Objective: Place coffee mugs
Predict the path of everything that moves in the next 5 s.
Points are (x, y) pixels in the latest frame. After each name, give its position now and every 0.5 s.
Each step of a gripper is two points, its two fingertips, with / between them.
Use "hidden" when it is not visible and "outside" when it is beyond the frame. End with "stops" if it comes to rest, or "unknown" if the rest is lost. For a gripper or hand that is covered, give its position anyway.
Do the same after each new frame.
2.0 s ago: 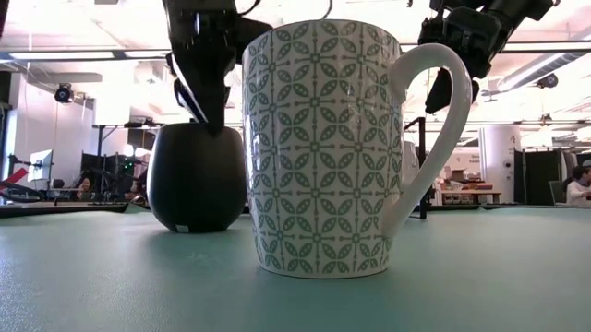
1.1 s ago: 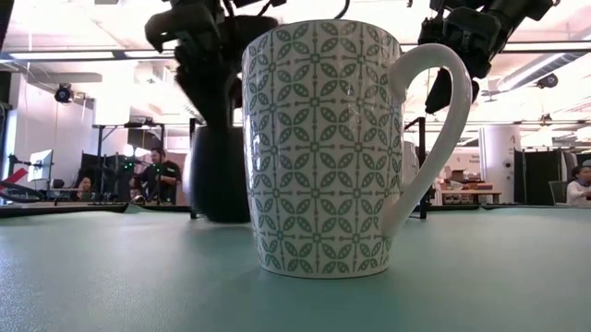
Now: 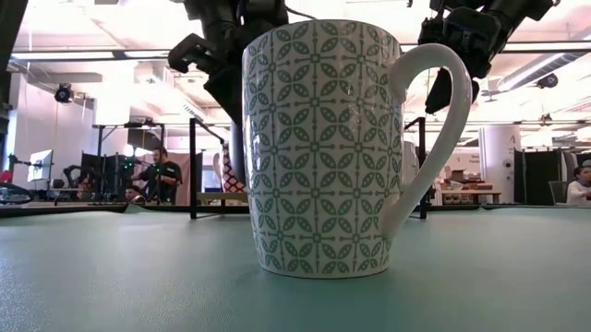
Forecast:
robot's left gripper: (244, 126)/(244, 126) (247, 133)/(246, 133) (251, 136)/(250, 136) (258, 142)/(257, 142) (263, 141)/(262, 141) (266, 143)/(263, 143) (275, 130)/(271, 128) (279, 128)/(273, 125) (279, 139)/(275, 136) (280, 140)/(278, 140) (279, 141)/(278, 140)

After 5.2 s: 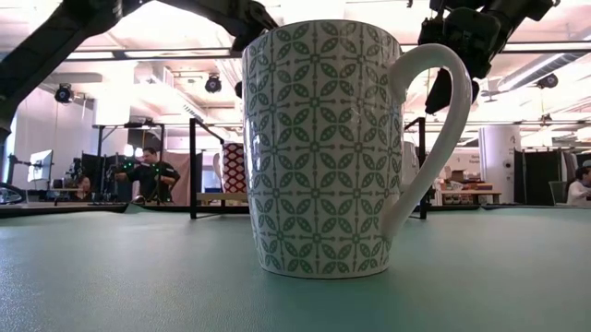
robot's left gripper: (279, 142)/(278, 141) (279, 143)/(278, 143) (277, 145)/(276, 145) (277, 145)/(276, 145) (278, 145)/(277, 145) (278, 146)/(277, 146) (278, 147)/(277, 147) (280, 145)/(279, 145) (286, 142)/(285, 142) (288, 133)/(287, 132) (268, 109)/(267, 105)

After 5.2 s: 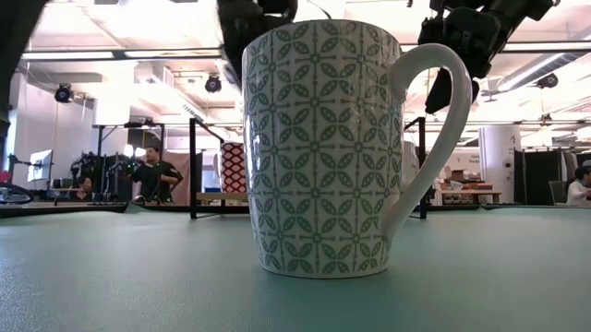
white mug with blue leaf pattern: hidden hidden hidden hidden hidden hidden hidden (4, 164) (117, 167) (200, 154) (230, 149)
robot's left gripper: (251, 104)/(251, 100) (158, 58)/(162, 48) outside outside outside outside outside outside (131, 140)/(132, 140) (222, 130)/(224, 130) (245, 129)/(246, 128)

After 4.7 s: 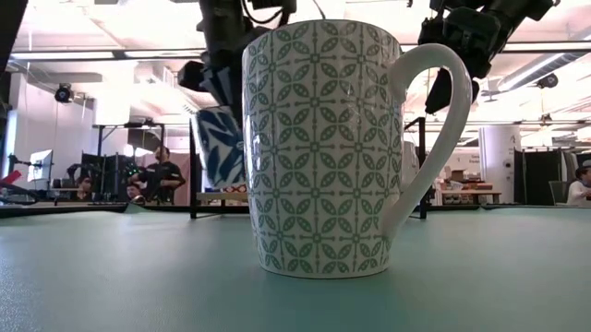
white mug with blue leaf pattern: (228, 147) (232, 150) (230, 154) (228, 160) stops
robot's left gripper: (239, 126)/(241, 126) (244, 132)/(245, 132) (240, 137)/(242, 137) (238, 150)/(240, 150) (239, 148)/(242, 148) (240, 150)/(243, 149) (240, 150)/(244, 149) (242, 149)/(249, 148) (237, 137)/(244, 136) (224, 127)/(229, 126) (221, 127)/(224, 126)

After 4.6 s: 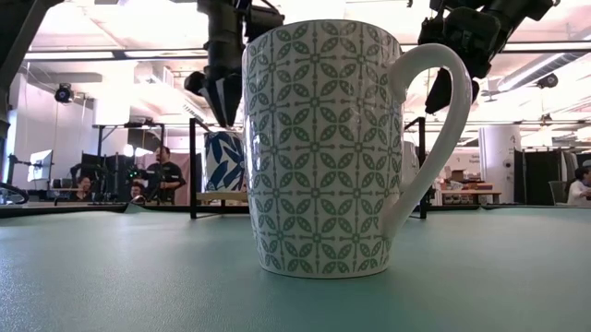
robot's left gripper: (223, 127)/(228, 126) (220, 131)/(223, 129) (220, 141)/(223, 140) (222, 142)/(223, 142) (229, 143)/(229, 143) (240, 145)/(241, 144) (242, 145)/(245, 144) (239, 132)/(245, 131) (259, 98)/(265, 96) (281, 52)/(284, 47) (274, 64)/(279, 56)

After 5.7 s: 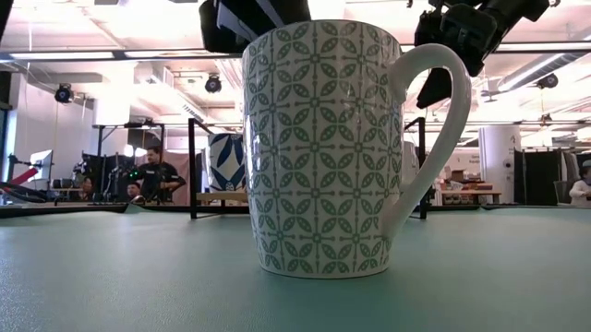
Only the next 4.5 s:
white mug with green floral pattern: (332, 148) (331, 147) (326, 146) (271, 144) (256, 171) (239, 180) (240, 182) (243, 183) stops
robot's left gripper: (296, 63)/(303, 49) (297, 86)/(304, 76) (280, 117)/(283, 113) (276, 124)/(276, 124) (279, 138)/(278, 137) (261, 152)/(260, 152) (271, 154)/(269, 154) (274, 154)/(267, 155) (279, 140)/(264, 141) (260, 133)/(260, 132)

